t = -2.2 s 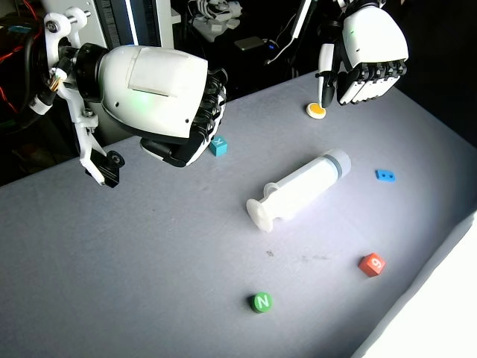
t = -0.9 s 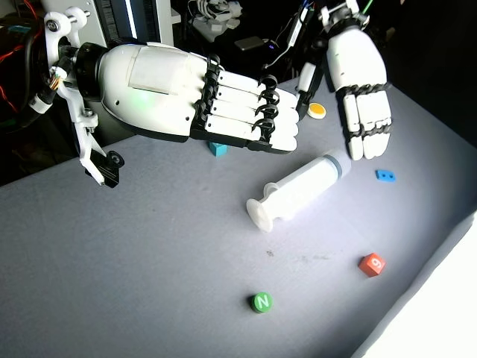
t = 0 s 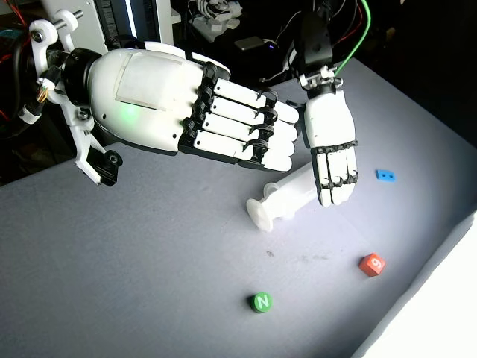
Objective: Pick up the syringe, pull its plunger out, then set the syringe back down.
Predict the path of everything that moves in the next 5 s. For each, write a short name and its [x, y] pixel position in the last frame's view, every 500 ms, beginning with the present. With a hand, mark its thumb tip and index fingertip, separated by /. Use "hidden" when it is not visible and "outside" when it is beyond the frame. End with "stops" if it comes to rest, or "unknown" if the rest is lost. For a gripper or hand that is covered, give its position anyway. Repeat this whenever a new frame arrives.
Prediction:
large white plastic syringe: [300, 189] [300, 189] [300, 189] [300, 189] [292, 184] [292, 173] [314, 163] [318, 160] [318, 160] [321, 158] [324, 156]
left robot hand: [229, 76]/[298, 117] [230, 78]/[299, 121] [231, 78]/[299, 119] [235, 78]/[300, 122] [236, 77]/[300, 122] [234, 76]/[299, 117] [237, 90]/[305, 125] [250, 122]/[318, 145] [263, 144]/[330, 164] [273, 157]/[338, 188] [282, 163]/[334, 199]
right robot hand: [287, 153]/[326, 206] [282, 168]/[324, 217] [279, 176]/[323, 224] [286, 175]/[315, 213] [283, 170]/[301, 203] [283, 157]/[298, 196] [298, 146]/[319, 190] [299, 142]/[323, 186] [297, 143]/[324, 186] [297, 143]/[328, 185] [298, 142]/[330, 184]

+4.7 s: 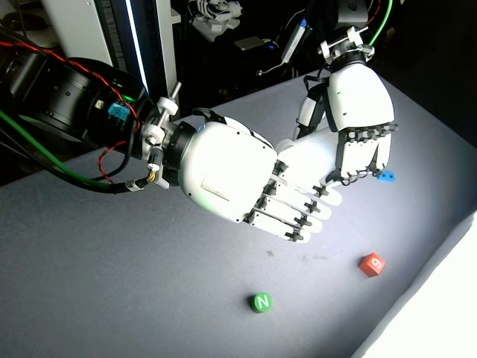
large white plastic syringe: [323, 157] [324, 156] [320, 155] [316, 155] [310, 156] [303, 158] [297, 159] [293, 160] [291, 160] stops
left robot hand: [279, 160]/[341, 201] [283, 164]/[329, 198] [282, 166]/[309, 195] [271, 163]/[296, 192] [258, 162]/[284, 193] [244, 162]/[270, 198] [234, 163]/[259, 200] [226, 164]/[250, 202] [221, 164]/[244, 204] [220, 162]/[245, 206] [237, 109]/[283, 230]

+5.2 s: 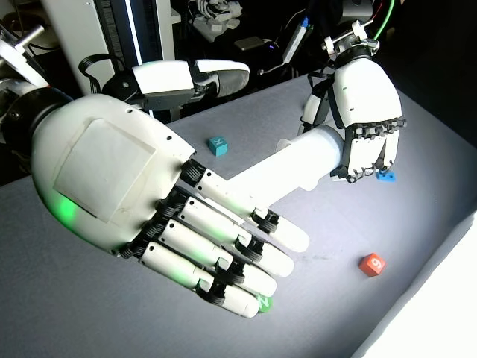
large white plastic syringe: [291, 166] [282, 171] [273, 176] [268, 181] [265, 187] [266, 189] [271, 200] stops
left robot hand: [248, 75]/[308, 245] [246, 82]/[307, 235] [244, 88]/[306, 224] [244, 93]/[306, 219] [244, 96]/[306, 219] [247, 101]/[307, 218] [247, 105]/[307, 218] [246, 105]/[307, 216] [247, 96]/[305, 216] [237, 133]/[248, 194] [230, 163]/[203, 176]
right robot hand: [302, 139]/[332, 178] [294, 145]/[321, 181] [286, 151]/[309, 184] [280, 158]/[301, 189] [274, 166]/[297, 195] [274, 167]/[297, 195] [269, 181]/[315, 216] [255, 168]/[329, 217] [259, 155]/[335, 213] [281, 137]/[328, 161] [300, 123]/[321, 120]

